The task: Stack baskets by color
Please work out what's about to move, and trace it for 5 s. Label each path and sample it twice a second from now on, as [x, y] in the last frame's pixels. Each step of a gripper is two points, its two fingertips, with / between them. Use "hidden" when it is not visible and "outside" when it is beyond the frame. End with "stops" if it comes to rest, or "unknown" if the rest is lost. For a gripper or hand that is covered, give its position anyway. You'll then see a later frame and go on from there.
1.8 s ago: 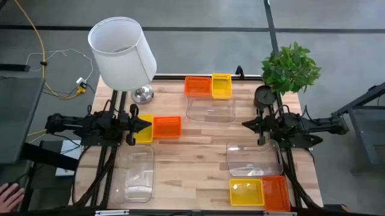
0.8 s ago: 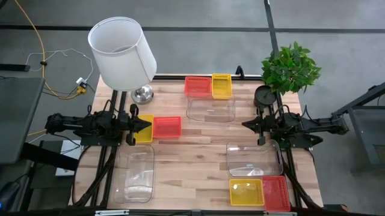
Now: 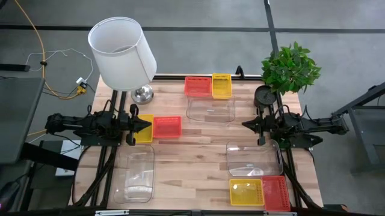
robot's right gripper: [242, 124]/[242, 124] [242, 124]/[242, 124] [242, 124]/[242, 124] [242, 124]/[242, 124] [242, 124]/[242, 124] [251, 114]/[251, 114] [239, 105]/[241, 100] [222, 95]/[228, 88] [216, 104]/[221, 97] [228, 164]/[226, 155] [233, 190]/[232, 180]

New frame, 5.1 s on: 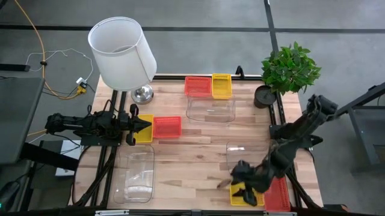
yellow plastic basket: [246, 192] [246, 192] [246, 192] [246, 192] [235, 199] [223, 190] [217, 113] [218, 68] [226, 74] [224, 79] [224, 82]
robot's right gripper: [233, 197]/[232, 187] [236, 212]/[235, 201] [243, 208]/[245, 198] [244, 207]/[246, 197] [244, 208]/[244, 207] [220, 212]/[220, 211] [197, 109]/[197, 109] [215, 75]/[215, 75] [214, 76]/[214, 76] [215, 78]/[215, 78] [217, 83]/[217, 83]

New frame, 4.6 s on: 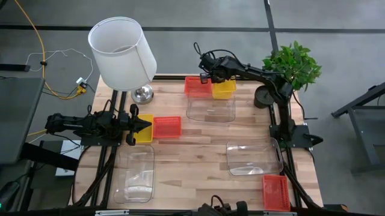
robot's left gripper: [151, 124]/[151, 124] [151, 124]/[151, 124] [151, 124]/[151, 124] [151, 124]/[151, 124] [151, 124]/[151, 124] [151, 124]/[151, 124] [151, 124]/[151, 124] [150, 113]/[150, 117] [154, 111]/[157, 119] [140, 118]/[147, 123] [132, 120]/[141, 125]
robot's right gripper: [216, 79]/[216, 79] [217, 83]/[217, 83] [218, 81]/[223, 80] [217, 83]/[222, 79] [219, 100]/[224, 94] [222, 114]/[225, 108] stops

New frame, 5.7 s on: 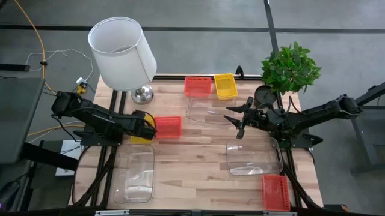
yellow plastic basket: [143, 129] [142, 129] [141, 126] [150, 115] [178, 104] [207, 93] [220, 86] [225, 85] [227, 83] stops
red plastic basket: [167, 127] [170, 129] [173, 131] stops
robot's left gripper: [132, 122]/[140, 127] [135, 125]/[138, 126] [135, 120]/[135, 120] [142, 105]/[142, 105] [173, 91]/[173, 91] [204, 81]/[204, 81] [214, 77]/[214, 77] [216, 78]/[216, 78] [214, 76]/[214, 76] [220, 76]/[220, 76] [216, 76]/[216, 76]

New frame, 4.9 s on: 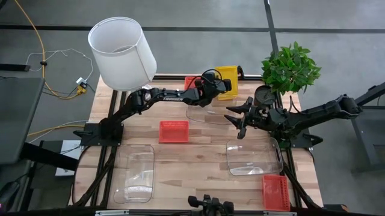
robot's left gripper: [217, 76]/[217, 76] [216, 76]/[216, 76] [217, 78]/[218, 78] [216, 77]/[221, 78] [219, 73]/[225, 77] [197, 85]/[201, 92] [182, 109]/[185, 116] [181, 110]/[183, 117] stops
robot's right gripper: [224, 115]/[226, 108] [224, 115]/[226, 108] [224, 115]/[226, 108] [224, 115]/[226, 108] [224, 117]/[225, 110] [224, 119]/[225, 112] [223, 122]/[224, 115] [238, 163]/[239, 156] [256, 190]/[262, 186] [260, 198]/[266, 195] [262, 193]/[269, 190]

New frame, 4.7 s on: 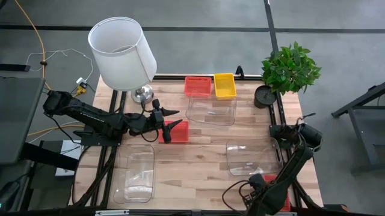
red plastic basket: [276, 193] [276, 193] [265, 193] [252, 192] [239, 191] [209, 139] [201, 81] [200, 69] [199, 79] [199, 83] [200, 86]
robot's left gripper: [180, 112]/[182, 119] [180, 112]/[182, 119] [180, 112]/[182, 119] [180, 112]/[182, 119] [180, 112]/[182, 119] [171, 115]/[174, 123] [164, 114]/[168, 121] stops
robot's right gripper: [260, 196]/[267, 193] [259, 195]/[266, 192] [263, 193]/[268, 191] [260, 201]/[261, 201] [237, 206]/[237, 206] [205, 160]/[205, 160] [204, 88]/[204, 88] [202, 78]/[202, 78] [202, 88]/[202, 88] [201, 88]/[201, 88] [200, 94]/[200, 90]

